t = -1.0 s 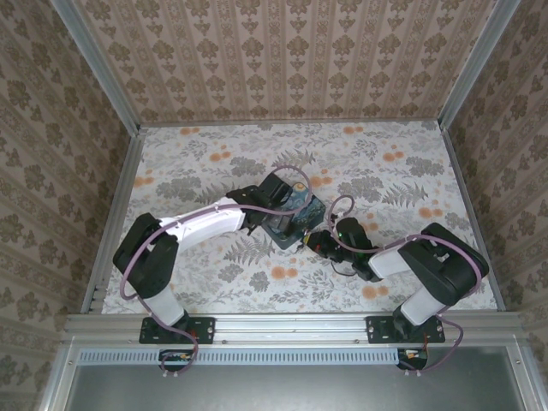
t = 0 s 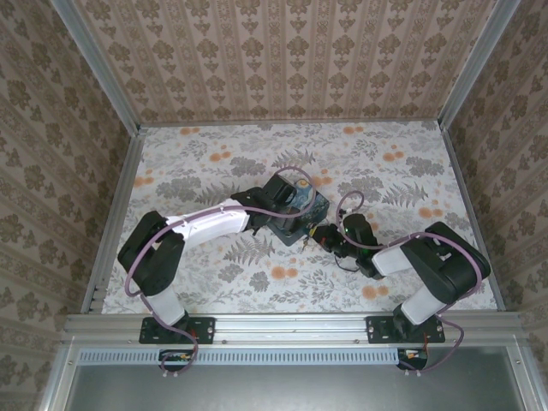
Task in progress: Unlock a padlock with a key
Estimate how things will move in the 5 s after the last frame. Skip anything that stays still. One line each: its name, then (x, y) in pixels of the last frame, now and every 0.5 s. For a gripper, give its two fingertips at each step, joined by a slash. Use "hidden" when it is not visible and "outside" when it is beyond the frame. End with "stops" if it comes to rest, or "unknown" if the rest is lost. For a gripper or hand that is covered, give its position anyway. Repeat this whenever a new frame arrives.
blue Starry Night box: (298, 212) (299, 210) (298, 208) (297, 204) (290, 199) stops
small blue padlock with keys: (310, 231) (311, 229) (315, 224) (317, 228) (306, 244) (303, 252) stops
robot's left gripper: (262, 199)/(290, 210) (264, 198)/(291, 209) (266, 198)/(292, 208) (265, 194)/(292, 203) (257, 186)/(285, 195) (244, 175)/(274, 179) (225, 172)/(257, 174) (180, 172)/(216, 170) (149, 193)/(182, 187) (157, 197)/(188, 193) (165, 196)/(195, 194)
robot's right gripper: (313, 230)/(313, 231) (313, 227)/(313, 227) (318, 221)/(318, 221) (320, 227)/(321, 228) (306, 245)/(307, 245) (302, 250)/(308, 254) (326, 229)/(342, 242) (372, 182)/(397, 197) (386, 192)/(418, 200) (378, 191)/(410, 195) (365, 190)/(395, 188)

